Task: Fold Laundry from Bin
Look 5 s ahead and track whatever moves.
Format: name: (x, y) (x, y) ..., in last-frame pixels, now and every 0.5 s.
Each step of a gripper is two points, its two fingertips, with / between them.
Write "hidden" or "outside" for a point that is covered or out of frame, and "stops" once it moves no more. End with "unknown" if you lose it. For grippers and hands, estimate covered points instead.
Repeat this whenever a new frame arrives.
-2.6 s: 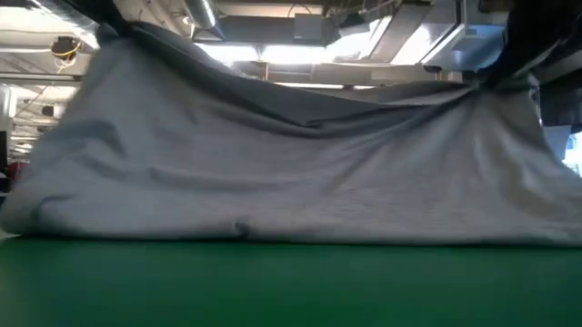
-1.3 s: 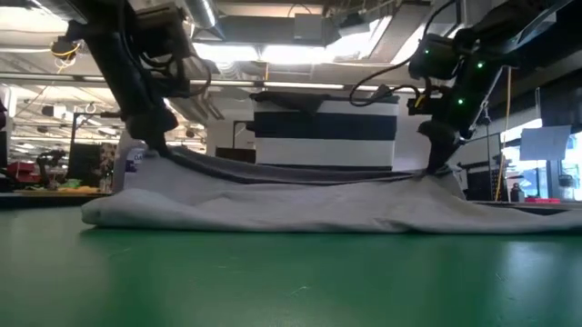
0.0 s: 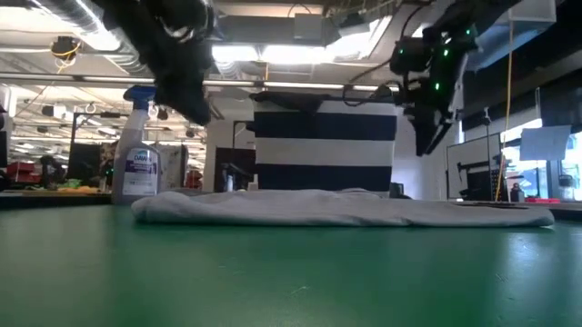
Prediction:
gray t-shirt: (327, 208) (323, 208) (319, 208) (302, 210) (300, 210) (309, 214) (314, 216) stops
robot's left gripper: (208, 124)/(213, 118) (172, 177)/(170, 166) (91, 226)/(80, 225) (108, 138)/(97, 127) (74, 203)/(60, 199) outside (190, 100)/(190, 93) (212, 181)/(210, 181) (216, 205)/(212, 207) (220, 201)/(219, 204) (219, 202)/(219, 202)
robot's right gripper: (418, 155)/(426, 153) (461, 191)/(451, 198) (489, 224)/(473, 219) (448, 176)/(437, 180) (476, 210)/(465, 213) (564, 224)/(535, 229) (431, 139)/(420, 139) (414, 175)/(415, 176) (416, 188)/(417, 188) (427, 206)/(424, 202) (418, 210)/(417, 207)

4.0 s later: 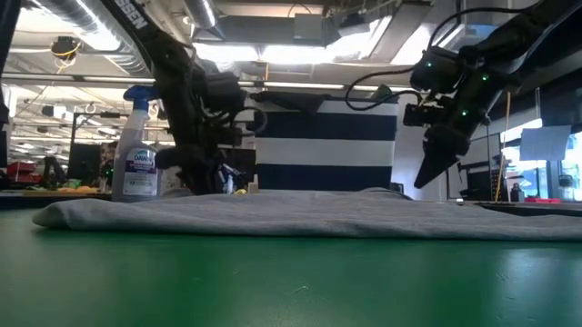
robot's left gripper: (216, 205)/(212, 207) (220, 201)/(219, 204) (219, 202)/(219, 202) (211, 201)/(211, 201) (212, 191)/(212, 192) (214, 187)/(216, 191) (224, 145)/(227, 137) (181, 142)/(172, 129) (139, 197)/(119, 195) (124, 222)/(114, 224) (129, 221)/(128, 222)
robot's right gripper: (416, 188)/(417, 188) (427, 206)/(424, 202) (418, 210)/(417, 207) (414, 194)/(414, 194) (414, 188)/(414, 188) (413, 191)/(418, 186) (401, 129)/(400, 138) (447, 140)/(435, 152) (473, 133)/(456, 149) (525, 177)/(501, 185) (542, 239)/(510, 229)

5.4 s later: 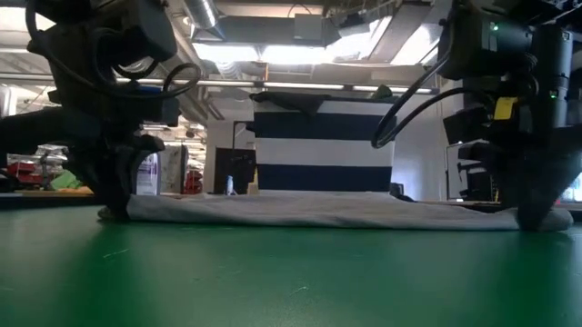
gray t-shirt: (323, 211) (314, 211) (300, 212) (291, 214) (291, 214) (286, 211) (285, 207) (283, 204) (282, 201) (282, 199) (284, 196)
robot's left gripper: (123, 222)/(122, 222) (105, 224)/(103, 224) (63, 228)/(62, 229) (28, 231)/(26, 231) (35, 230)/(33, 230) (26, 209)/(23, 209) (50, 167)/(48, 166) (63, 154)/(61, 154) (68, 140)/(66, 139) (84, 148)/(83, 148) (88, 150)/(86, 150)
robot's right gripper: (532, 243)/(521, 240) (525, 241)/(524, 240) (530, 237)/(530, 237) (549, 241)/(548, 241) (539, 239)/(539, 239) (522, 208)/(521, 208) (512, 188)/(511, 188) (507, 188)/(506, 188) (507, 187)/(506, 187) (502, 187)/(501, 187) (500, 186)/(499, 186)

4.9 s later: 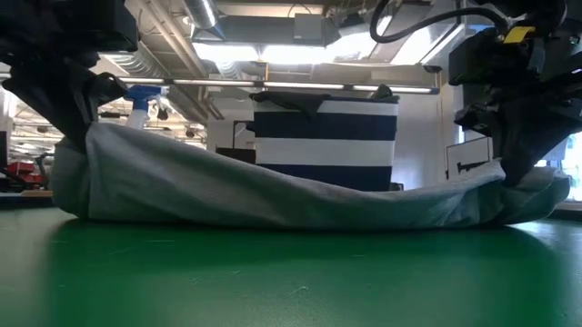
gray t-shirt: (282, 198) (292, 188) (293, 173) (287, 161) (283, 165) (287, 175) (289, 181) (292, 189) (295, 199) (300, 203) (305, 205)
robot's left gripper: (90, 150)/(89, 149) (68, 156)/(66, 156) (41, 152)/(39, 151) (55, 101)/(52, 100) (128, 111)/(128, 111) (137, 146)/(137, 146) (156, 146)/(156, 146) (157, 143)/(162, 146) (180, 152)/(185, 145) (140, 209)/(145, 206) (181, 146)/(185, 138)
robot's right gripper: (501, 186)/(500, 186) (493, 175)/(492, 175) (506, 160)/(505, 161) (500, 103)/(499, 103) (438, 116)/(438, 116) (427, 147)/(428, 147) (425, 165)/(425, 165) (425, 183)/(430, 179) (370, 146)/(376, 154) (398, 212)/(397, 211) (429, 136)/(427, 142)

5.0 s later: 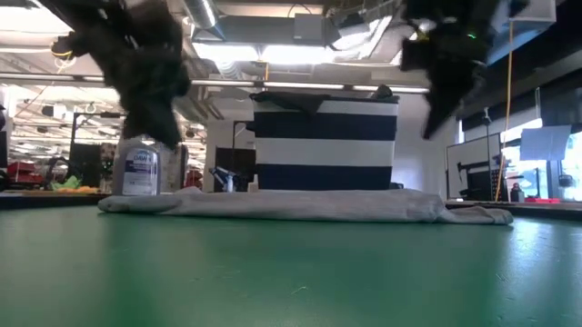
robot's left gripper: (181, 146)/(185, 138) (205, 173)/(210, 166) (262, 128)/(269, 119) (301, 172)/(308, 166) (295, 197)/(302, 192) (295, 197)/(302, 192) (265, 137)/(272, 131) (210, 185)/(216, 183) (199, 194)/(200, 191) (198, 194)/(199, 193) (200, 172)/(200, 172)
robot's right gripper: (429, 136)/(427, 142) (429, 202)/(430, 200) (375, 164)/(380, 169) (463, 188)/(459, 191) (430, 209)/(431, 209) (381, 169)/(387, 175) (425, 149)/(426, 155) (413, 174)/(422, 179) (417, 194)/(425, 200) (423, 217)/(428, 218) (421, 198)/(422, 198)

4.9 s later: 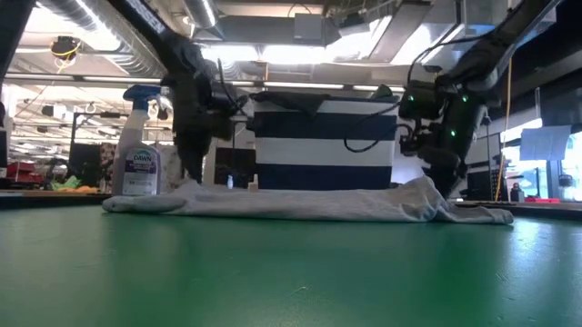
gray t-shirt: (309, 203) (306, 186) (298, 162) (293, 182) (300, 231) stops
robot's left gripper: (200, 181)/(200, 181) (192, 127)/(192, 127) (117, 65)/(117, 65) outside (107, 88)/(94, 64) (146, 189)/(145, 187) (177, 165)/(180, 161) (169, 189)/(165, 186) (161, 201)/(158, 199) (164, 187)/(164, 187) (166, 184)/(165, 183)
robot's right gripper: (426, 210)/(427, 210) (417, 144)/(417, 144) (494, 114)/(493, 114) outside outside/(577, 167) (483, 223)/(471, 217) (449, 169)/(443, 169) (424, 169)/(425, 172) (410, 167)/(410, 171) (446, 205)/(442, 204) (445, 213)/(444, 211)

